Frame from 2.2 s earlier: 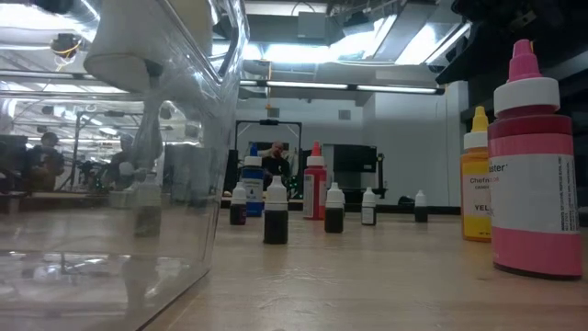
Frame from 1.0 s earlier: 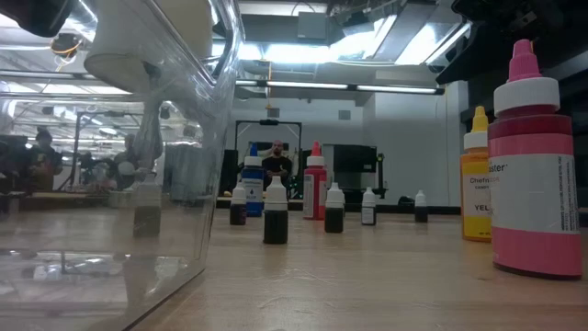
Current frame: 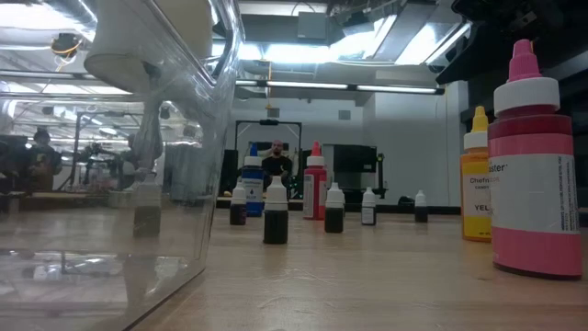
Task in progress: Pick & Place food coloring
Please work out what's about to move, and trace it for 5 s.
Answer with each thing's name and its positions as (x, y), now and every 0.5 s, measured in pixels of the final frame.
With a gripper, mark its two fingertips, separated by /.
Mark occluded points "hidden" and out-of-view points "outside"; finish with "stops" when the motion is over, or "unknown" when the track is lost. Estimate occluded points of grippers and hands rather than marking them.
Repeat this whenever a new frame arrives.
robot's left gripper: outside outside (157, 54)/(161, 48) (149, 127)/(152, 120) (167, 152)/(170, 138) (153, 203)/(154, 196) (154, 217)/(154, 215) (152, 216)/(152, 215) (160, 198)/(160, 193) (158, 188)/(158, 181) (156, 192)/(154, 187)

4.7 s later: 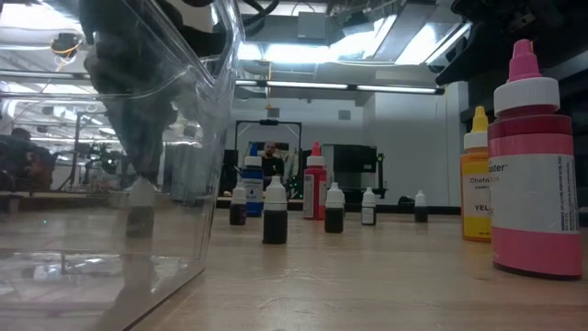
small white-capped dropper bottle: (141, 208) (141, 208) (141, 208) (141, 208) (141, 207) (147, 187) hidden hidden hidden hidden hidden
robot's left gripper: (157, 192)/(156, 186) (156, 193)/(154, 188) (156, 193)/(154, 189) (148, 210)/(146, 206) (146, 209)/(146, 206) (155, 195)/(155, 193) (187, 53)/(187, 48) outside outside outside/(5, 48) outside
robot's right gripper: (438, 82)/(437, 83) (438, 82)/(437, 83) (438, 82)/(437, 83) (438, 82)/(437, 83) (438, 82)/(437, 83) (438, 82)/(437, 83) (438, 86)/(437, 87) (436, 102)/(435, 103) (443, 96)/(441, 97) stops

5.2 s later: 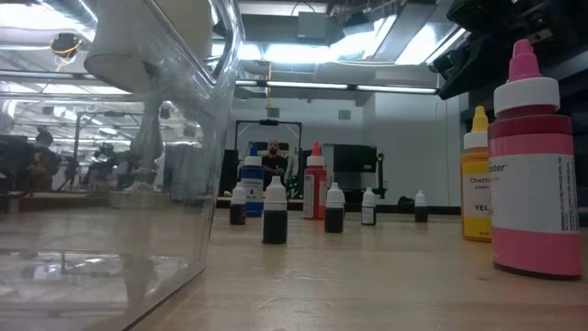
robot's left gripper: outside outside outside outside outside (231, 67)/(241, 62) (261, 144)/(268, 142) (253, 171)/(264, 169) (249, 176)/(263, 175) (218, 206)/(232, 209) (244, 197)/(260, 195)
robot's right gripper: (443, 96)/(441, 97) (443, 96)/(441, 97) (442, 96)/(440, 97) (443, 96)/(441, 97) (442, 96)/(440, 96) (429, 82)/(427, 82) (431, 84)/(430, 85) stops

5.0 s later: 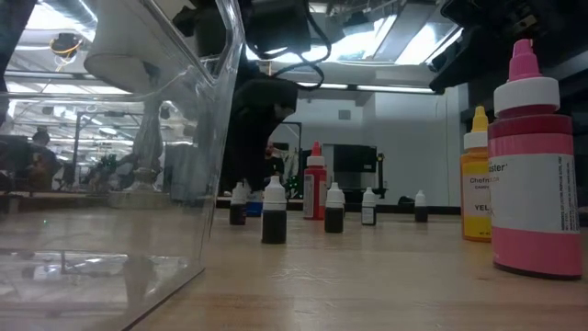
small purple-label dropper bottle: (238, 204) (238, 204) (239, 204) (242, 205) (243, 205) (243, 205) (243, 205) (243, 205) (244, 205) (244, 188) (244, 163)
robot's left gripper: (244, 197)/(260, 195) (238, 198)/(249, 197) (242, 197)/(245, 197) (253, 140)/(253, 140) (246, 152)/(250, 148) (249, 186)/(259, 183) (249, 199)/(257, 199) (244, 201)/(250, 200) (245, 200)/(250, 200) (247, 202)/(250, 201) (226, 104)/(227, 100)

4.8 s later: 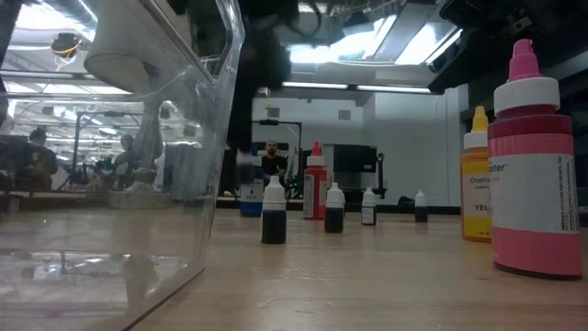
robot's left gripper: (245, 157)/(247, 155) (160, 18)/(159, 10) outside outside outside outside outside outside (14, 16)/outside (217, 1)/outside (268, 78)/(281, 60)

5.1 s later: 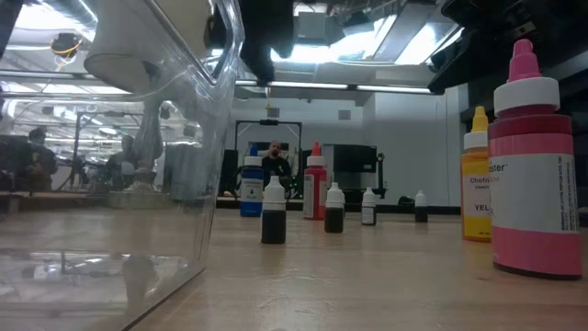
small white-capped dropper bottle: (275, 211) (275, 211) (273, 211) (272, 211) (293, 180) (312, 66) hidden hidden hidden hidden hidden
robot's left gripper: (274, 93)/(289, 72) (275, 167)/(298, 149) (272, 220)/(294, 217) (279, 219)/(288, 218) (302, 188)/(309, 185) (305, 51)/(310, 46) outside outside outside outside outside
robot's right gripper: (431, 89)/(429, 89) (434, 89)/(432, 90) (445, 109)/(443, 110) (445, 109)/(443, 110) (445, 109)/(443, 110) (445, 109)/(443, 110) (445, 109)/(443, 110) (438, 102)/(436, 102) (437, 101)/(435, 102) (436, 100)/(434, 101) (432, 96)/(430, 96)

